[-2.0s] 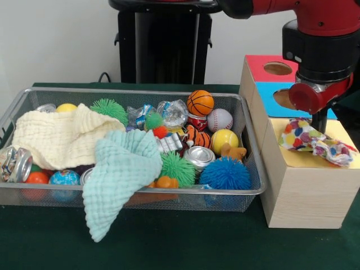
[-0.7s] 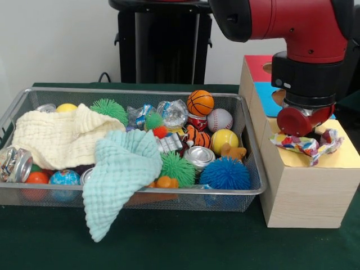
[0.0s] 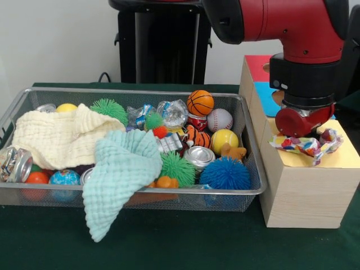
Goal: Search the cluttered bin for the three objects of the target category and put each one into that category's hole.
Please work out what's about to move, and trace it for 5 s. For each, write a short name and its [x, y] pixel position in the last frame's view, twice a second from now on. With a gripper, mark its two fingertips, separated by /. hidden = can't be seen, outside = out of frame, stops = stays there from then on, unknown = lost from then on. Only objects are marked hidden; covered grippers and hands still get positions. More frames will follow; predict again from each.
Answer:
multicolored polka-dot cloth: [307, 145] [306, 145] [306, 143] [305, 140] [304, 138] [303, 140] [296, 140] [284, 138] [276, 135] [276, 127] [278, 124]
gripper: [304, 163]/[301, 165] [303, 164]/[302, 164] [302, 159]/[302, 159] [303, 145]/[303, 145] [303, 138]/[303, 138] [313, 130]/[299, 138] [311, 126]/[298, 134] [306, 120]/[292, 128] [297, 116]/[283, 124] [296, 114]/[289, 118] [295, 116]/[295, 116]

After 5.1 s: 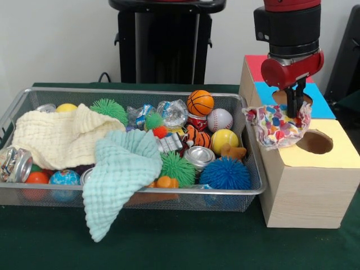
multicolored polka-dot cloth: [279, 124] [306, 121] [331, 125] [332, 128] [328, 131] [321, 134] [309, 136] [301, 139] [294, 138] [295, 138] [301, 140]
gripper: [295, 116]/[295, 116] [321, 111]/[321, 111] [347, 115]/[347, 115] [346, 120]/[346, 120] [344, 122]/[344, 122] [342, 126]/[342, 126] [328, 134]/[328, 134] [318, 141]/[318, 141] [301, 152]/[301, 152] [300, 159]/[300, 159] [306, 165]/[306, 165]

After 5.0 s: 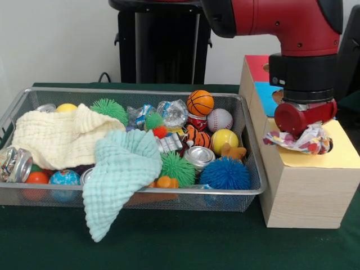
multicolored polka-dot cloth: [301, 140] [313, 140] [312, 140] [311, 141] [310, 142] [310, 142] [309, 140] [308, 139] [309, 139] [311, 137] [313, 131]
gripper: [306, 165]/[306, 165] [318, 166]/[318, 166] [317, 167]/[317, 167] [316, 167]/[314, 169] [314, 167]/[306, 173] [315, 167]/[306, 172] [309, 164]/[305, 166] [304, 158]/[304, 158] [304, 156]/[304, 156] [306, 148]/[306, 148] [310, 127]/[310, 127]

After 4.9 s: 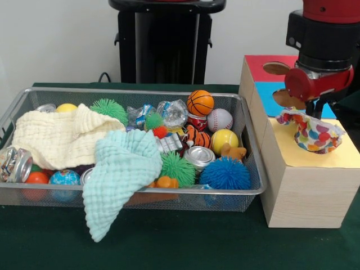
gripper: [310, 128]/[310, 128] [312, 116]/[312, 116] [316, 109]/[316, 109] [323, 100]/[323, 100] [314, 97]/[314, 97] [284, 105]/[284, 105] [277, 130]/[277, 130] [279, 139]/[279, 139] [286, 138]/[286, 138] [293, 138]/[293, 138] [311, 139]/[311, 139]

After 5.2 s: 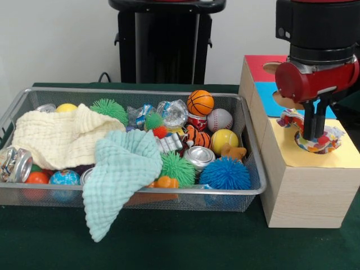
multicolored polka-dot cloth: [313, 133] [312, 133] [309, 134] [306, 134] [305, 132] [307, 132] [309, 133] [313, 134] [317, 134] [317, 134] [313, 135]
gripper: [312, 139]/[312, 139] [306, 139]/[306, 139] [303, 140]/[303, 140] [295, 141]/[295, 141] [295, 145]/[295, 145] [297, 146]/[297, 146] [300, 146]/[300, 146] [313, 143]/[313, 143] [329, 136]/[329, 136] [326, 136]/[326, 136] [325, 138]/[325, 138]

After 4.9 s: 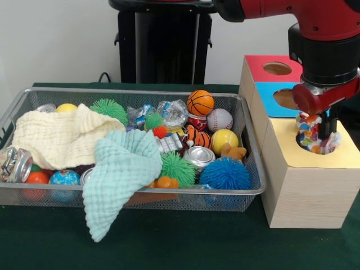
multicolored polka-dot cloth: [317, 134] [304, 138] [299, 140] [298, 142] hidden hidden [298, 141] [300, 138] [302, 137] stops
gripper: [326, 137]/[326, 137] [303, 155]/[303, 155] [299, 161]/[299, 161] [301, 166]/[301, 166] [306, 179]/[306, 179] [307, 178]/[307, 178] [307, 166]/[307, 166] [309, 148]/[309, 148] [310, 144]/[310, 144] [308, 143]/[308, 143] [309, 127]/[309, 127]

